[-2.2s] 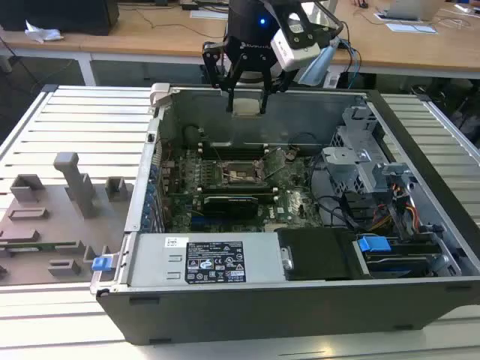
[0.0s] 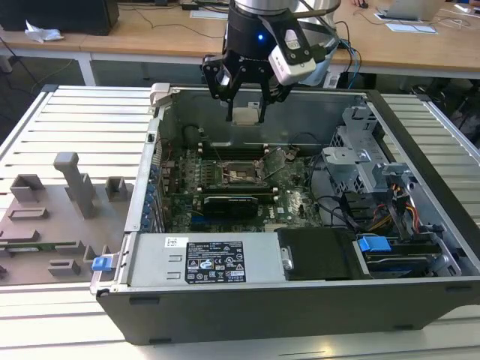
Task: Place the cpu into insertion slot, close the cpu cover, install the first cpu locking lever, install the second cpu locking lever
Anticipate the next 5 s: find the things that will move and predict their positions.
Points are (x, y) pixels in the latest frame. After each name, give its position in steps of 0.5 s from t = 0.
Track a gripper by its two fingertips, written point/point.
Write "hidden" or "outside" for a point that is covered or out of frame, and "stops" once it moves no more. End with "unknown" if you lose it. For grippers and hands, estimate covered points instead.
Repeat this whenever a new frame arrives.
silver CPU chip: (245, 116) (245, 118) (245, 119) (245, 121) (245, 122) (244, 124) (244, 125) (244, 127) (244, 129) stops
gripper: (258, 120)/(231, 119) (258, 122)/(231, 121) (258, 123)/(231, 122) (257, 125)/(231, 124) (257, 126)/(231, 125) (257, 127)/(231, 126) (257, 128)/(231, 127) (257, 130)/(231, 129) (256, 132)/(231, 131) stops

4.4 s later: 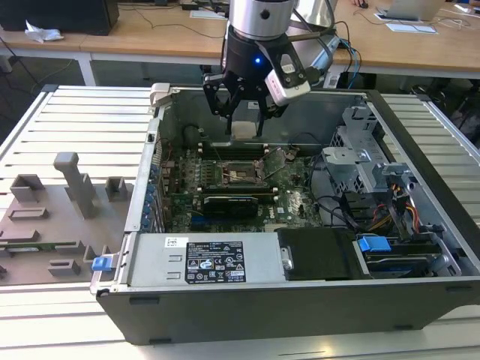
silver CPU chip: (244, 130) (243, 132) (243, 134) (243, 135) (243, 136) (243, 137) (243, 137) stops
gripper: (256, 134)/(231, 133) (256, 135)/(231, 135) (256, 137)/(231, 136) (256, 138)/(231, 137) (256, 139)/(230, 138) (255, 140)/(230, 139) (255, 141)/(230, 140) stops

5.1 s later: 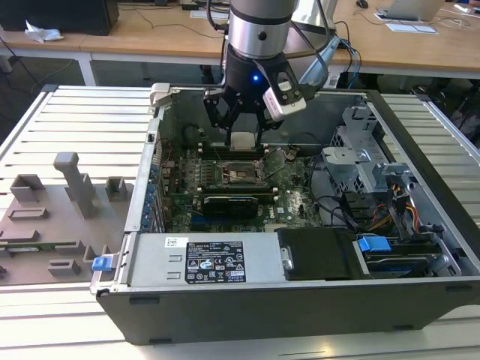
silver CPU chip: (243, 141) (242, 142) (242, 144) (242, 145) (242, 146) (242, 148) (246, 151) (249, 152) (249, 155) (248, 160) (247, 160)
gripper: (255, 144)/(230, 144) (255, 145)/(230, 144) (255, 146)/(230, 146) (255, 148)/(230, 147) (254, 149)/(230, 148) (254, 151)/(230, 150) (257, 154)/(233, 153) (261, 154)/(237, 153) (261, 157)/(237, 156) (260, 162)/(237, 161) (258, 164)/(235, 164)

